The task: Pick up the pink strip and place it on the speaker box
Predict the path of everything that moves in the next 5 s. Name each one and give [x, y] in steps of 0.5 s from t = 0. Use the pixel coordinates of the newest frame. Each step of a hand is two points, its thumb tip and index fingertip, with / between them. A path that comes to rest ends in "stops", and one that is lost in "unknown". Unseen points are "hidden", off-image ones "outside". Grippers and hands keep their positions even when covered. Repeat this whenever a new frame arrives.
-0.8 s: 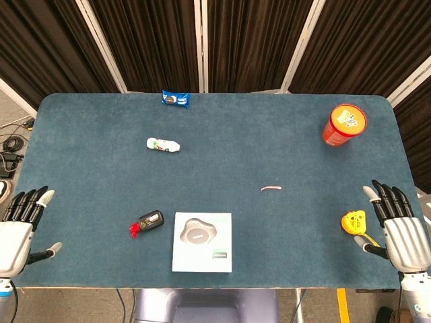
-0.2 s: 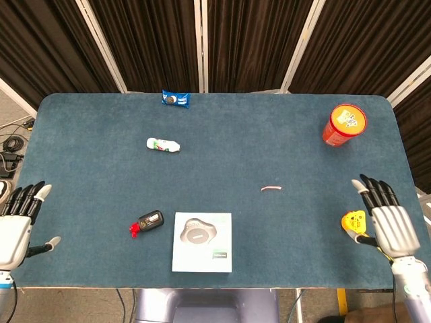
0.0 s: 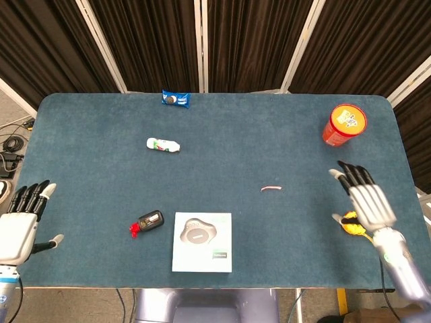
pink strip: [271, 188] [271, 188] [271, 188] [271, 188] [270, 187] [248, 201] [220, 225] [203, 228] stops
left robot hand: [63, 236]/[55, 184] [62, 231]/[55, 181] [63, 229]/[55, 180] [63, 230]/[55, 181] [64, 230]/[57, 181] [65, 231]/[59, 181] [64, 231]/[57, 180] [64, 231]/[57, 180] [68, 231]/[61, 180] [96, 220]/[105, 184] [133, 213]/[157, 195]
right robot hand: [333, 215]/[330, 171] [293, 182]/[287, 163] [279, 190]/[274, 180] [277, 190]/[273, 184] [275, 188]/[271, 183] [249, 194]/[243, 188] [221, 220]/[212, 213] [204, 222]/[194, 214] [212, 212]/[198, 199] [273, 212]/[259, 182] [333, 217]/[323, 172]

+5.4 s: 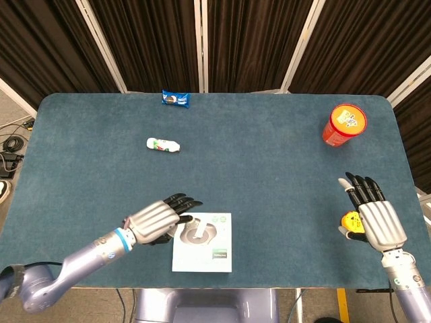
left robot hand: [174, 232]/[193, 219] [185, 240]/[200, 225] [187, 242]/[201, 229] [185, 244]/[199, 232] [183, 242]/[199, 230] [181, 245]/[197, 233] [179, 245]/[195, 233] [177, 245]/[194, 233] [179, 245]/[195, 234] [181, 246]/[197, 235] [181, 243]/[198, 231]
right robot hand: [339, 228]/[339, 180] [343, 224]/[346, 175] [345, 223]/[348, 174] [347, 222]/[351, 173] [348, 221]/[352, 172] [349, 221]/[354, 172] [349, 221]/[356, 171] [350, 221]/[357, 171] stops

